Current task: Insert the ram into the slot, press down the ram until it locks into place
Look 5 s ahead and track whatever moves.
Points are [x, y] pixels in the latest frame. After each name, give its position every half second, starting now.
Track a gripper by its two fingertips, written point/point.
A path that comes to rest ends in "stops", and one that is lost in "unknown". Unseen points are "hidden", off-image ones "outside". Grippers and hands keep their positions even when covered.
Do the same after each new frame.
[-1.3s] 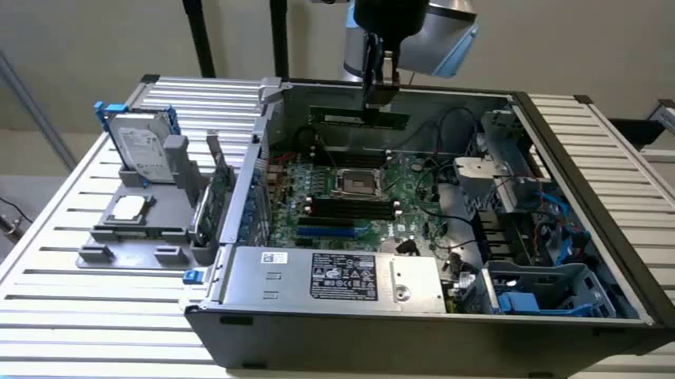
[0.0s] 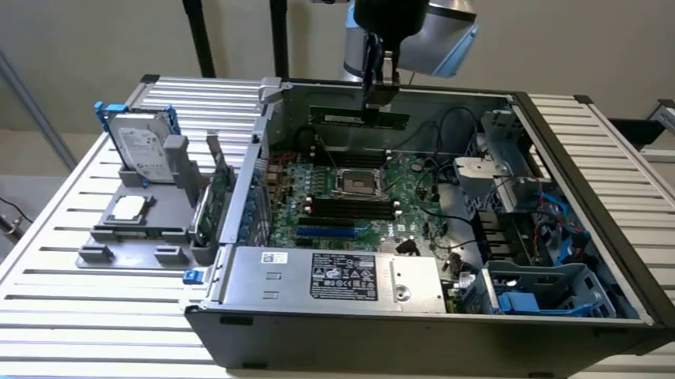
green RAM stick: [359, 118] [358, 123] [358, 128] [357, 133] [357, 139] [356, 145] [356, 151] [356, 157] [355, 163] [355, 169] [354, 174]
gripper: [369, 113]/[370, 114] [369, 116]/[369, 117] [368, 121]/[369, 122] [367, 126]/[368, 128] [366, 132]/[367, 133] [366, 137]/[366, 139] [365, 143]/[365, 145] [364, 150]/[365, 152] [364, 157]/[364, 159] [363, 163]/[363, 164] [362, 167]/[362, 169]

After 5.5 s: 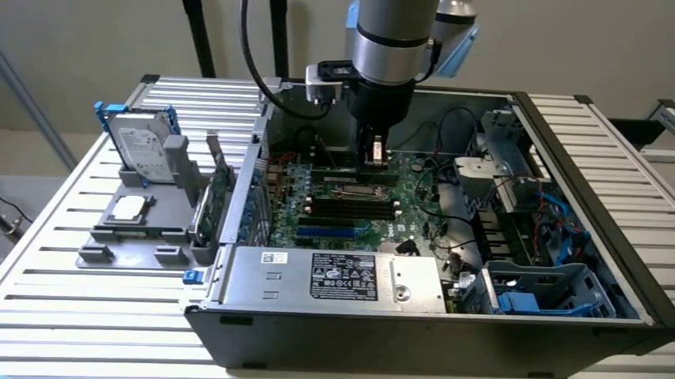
green RAM stick: [354, 177] [354, 183] [353, 188] [353, 192] [353, 196] [353, 199] [353, 201] stops
gripper: [361, 172]/[362, 173] [360, 176]/[361, 178] [360, 181]/[360, 182] [359, 185]/[359, 186] [359, 188]/[359, 189] [359, 191]/[359, 192] [360, 193]/[360, 194] stops

